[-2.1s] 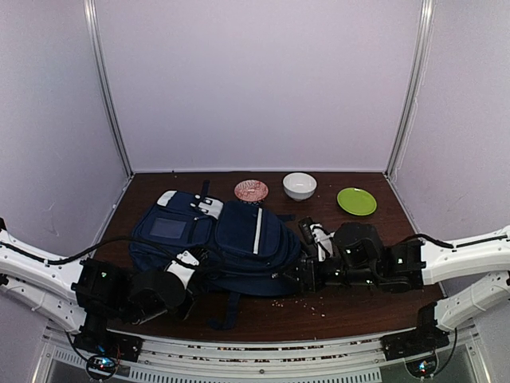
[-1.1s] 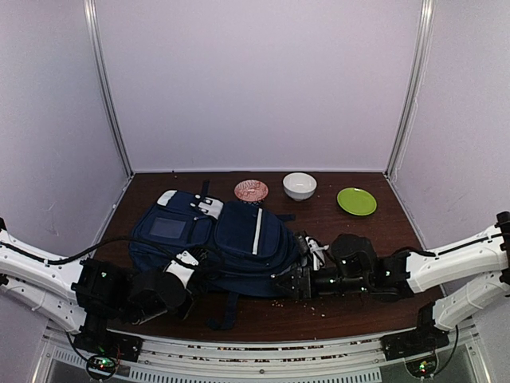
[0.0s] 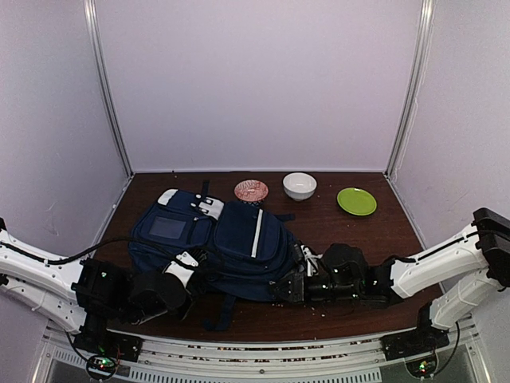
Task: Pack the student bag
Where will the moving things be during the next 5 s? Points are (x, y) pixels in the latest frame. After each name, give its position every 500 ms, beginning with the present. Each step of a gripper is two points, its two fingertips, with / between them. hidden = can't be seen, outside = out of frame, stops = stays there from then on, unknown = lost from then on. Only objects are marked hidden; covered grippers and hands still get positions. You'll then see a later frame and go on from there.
navy blue backpack: (215, 247) (215, 247) (217, 247) (218, 250) (218, 253) (215, 254) (214, 255) (213, 255) (213, 256) stops
left gripper: (207, 280)/(210, 283) (207, 280)/(210, 283) (204, 281)/(207, 284) (204, 282)/(210, 292) (204, 283)/(213, 300) (257, 292)/(265, 307) (288, 298)/(296, 311) (283, 302)/(289, 311) (276, 303)/(280, 308) (259, 301)/(262, 305) (228, 299)/(231, 303)
right gripper: (269, 284)/(269, 290) (275, 284)/(276, 288) (295, 278)/(296, 282) (294, 281)/(295, 285) (293, 285)/(293, 289) (283, 289)/(283, 293) (285, 291)/(285, 295) (285, 292)/(285, 296) (287, 290)/(287, 294) (292, 285)/(292, 288) (296, 277)/(296, 280)

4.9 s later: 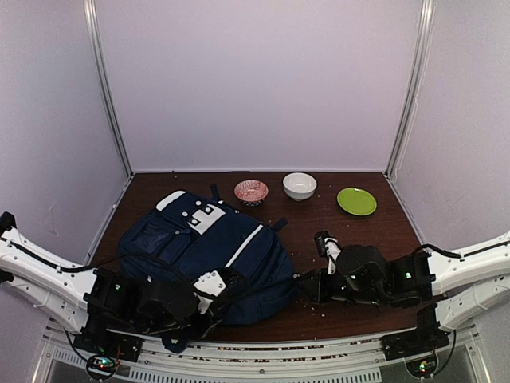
navy blue backpack: (209, 259) (212, 249) (217, 241) (215, 243) (213, 243) (213, 243) (211, 243) (207, 245) (203, 247) (203, 247) (204, 253)
left gripper: (229, 301)/(233, 305) (218, 286)/(221, 290) (199, 276)/(201, 280) (218, 281)/(223, 288) (263, 289)/(269, 300) (256, 292)/(261, 298) (243, 289)/(247, 295) (215, 285)/(218, 289) (191, 282)/(193, 286) (182, 280)/(185, 284) (194, 281)/(200, 288)
right gripper: (296, 277)/(296, 280) (292, 276)/(292, 279) (283, 279)/(283, 282) (267, 278)/(267, 282) (265, 283)/(265, 286) (264, 288)/(264, 291) (260, 285)/(260, 289) (251, 279)/(251, 282) (259, 272)/(259, 275) (263, 271)/(263, 274) (256, 279)/(257, 284)

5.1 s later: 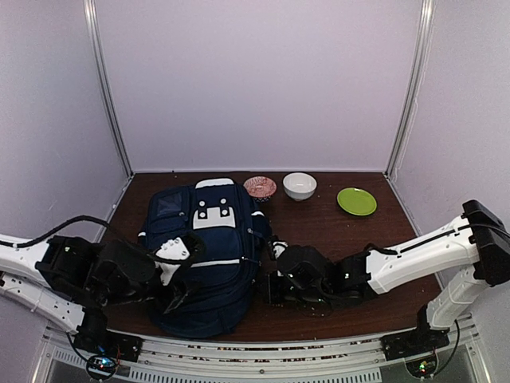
navy blue backpack: (204, 255) (203, 255) (203, 255) (201, 255) (192, 251) (186, 249) (204, 250) (231, 252) (248, 250) (251, 249) (253, 246)
left gripper: (196, 281)/(202, 289) (232, 285)/(241, 298) (255, 299)/(267, 307) (238, 292)/(247, 299) (208, 287)/(214, 291) (187, 284)/(192, 288) (186, 284)/(191, 288) (201, 288)/(205, 292) (229, 293)/(232, 297) (239, 291)/(242, 295) (241, 284)/(244, 288)
right gripper: (255, 281)/(256, 286) (278, 273)/(278, 277) (301, 271)/(301, 275) (278, 246)/(279, 253) (250, 225)/(253, 233) (241, 221)/(243, 227) (264, 232)/(264, 236) (296, 247)/(296, 251) (316, 251)/(316, 256) (325, 253)/(327, 259) (320, 270)/(321, 284)

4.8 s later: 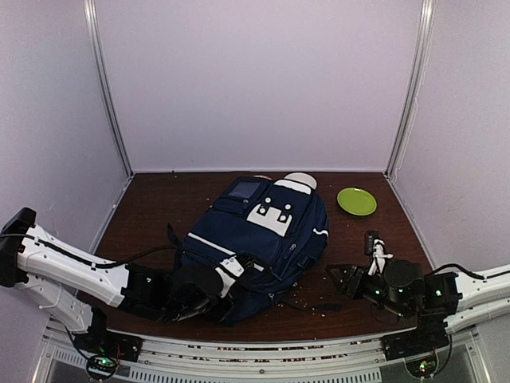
left gripper: (243, 286)/(246, 290) (238, 281)/(240, 285) (231, 276)/(233, 280) (230, 276)/(232, 280) (229, 276)/(231, 280) (229, 275)/(230, 279) (229, 275)/(230, 279) stops
right gripper: (326, 266)/(328, 272) (311, 277)/(311, 303) (299, 278)/(303, 298) (292, 277)/(295, 293) (285, 276)/(287, 289) (278, 275)/(280, 286) stops

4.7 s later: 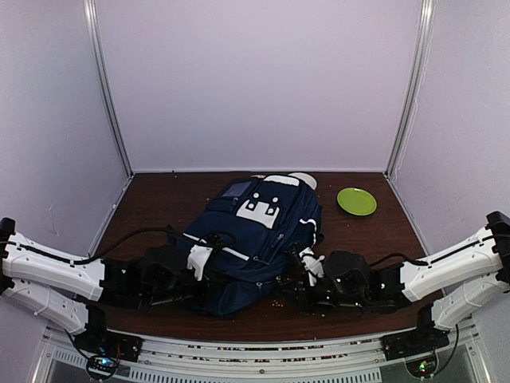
right gripper: (278, 278)/(277, 287) (278, 278)/(277, 286) (277, 278)/(277, 285) (279, 280)/(278, 287) (281, 282)/(281, 289) (277, 280)/(277, 287) (272, 277)/(273, 283) (268, 275)/(269, 282) (269, 276)/(269, 282) (269, 277)/(270, 284) (269, 280)/(270, 287)

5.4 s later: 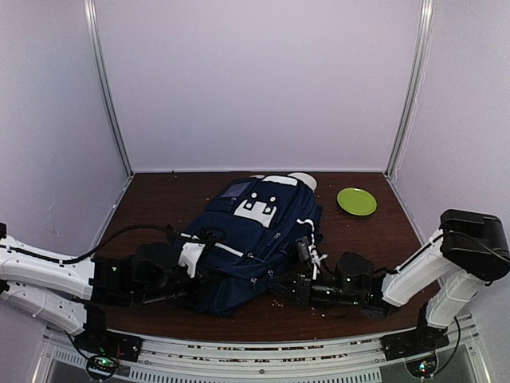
navy blue backpack: (247, 243) (248, 244) (248, 244) (248, 244) (248, 244) (248, 244) (248, 244) (249, 246) (251, 247) (237, 247) (215, 253)
left gripper: (226, 274)/(227, 278) (229, 275)/(230, 279) (230, 276)/(231, 280) (229, 275)/(230, 279) (229, 275)/(230, 279) (229, 275)/(230, 279) (229, 276)/(231, 280) (234, 279)/(235, 283) (240, 283)/(241, 287) (222, 285)/(225, 289) (215, 300)/(218, 304)
right gripper: (270, 280)/(270, 287) (273, 280)/(272, 286) (276, 279)/(275, 284) (277, 278)/(276, 283) (267, 285)/(266, 289) (253, 286)/(253, 290) (261, 281)/(262, 295) (309, 235)/(314, 248) (314, 230)/(316, 240) (290, 221)/(292, 228) (250, 207)/(251, 213)

